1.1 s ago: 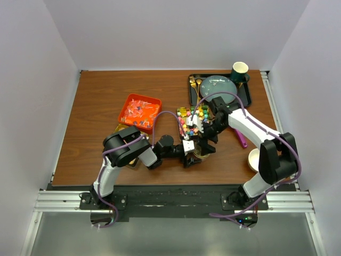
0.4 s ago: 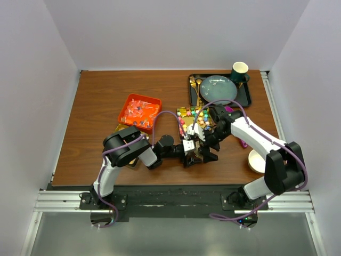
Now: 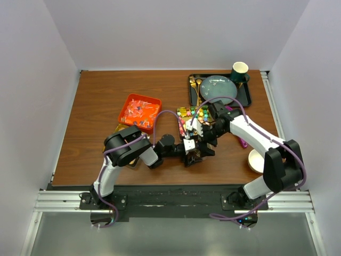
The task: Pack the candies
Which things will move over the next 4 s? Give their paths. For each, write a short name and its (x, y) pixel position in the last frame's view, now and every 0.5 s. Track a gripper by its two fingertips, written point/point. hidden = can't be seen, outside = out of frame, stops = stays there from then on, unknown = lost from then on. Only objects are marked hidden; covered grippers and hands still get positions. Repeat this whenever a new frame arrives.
robot's left gripper: (197, 145)/(200, 160) (197, 145)/(200, 160) (197, 145)/(200, 160) (197, 145)/(200, 160) (188, 145)/(192, 161) (178, 151)/(181, 167) (172, 130)/(176, 146) (130, 76)/(145, 88) (96, 66)/(119, 71)
robot's right gripper: (200, 156)/(200, 141) (200, 155)/(200, 140) (204, 157)/(203, 141) (207, 163)/(207, 147) (208, 158)/(210, 143) (205, 144)/(211, 129) (208, 134)/(218, 118) (210, 127)/(223, 112) (211, 117)/(227, 104)

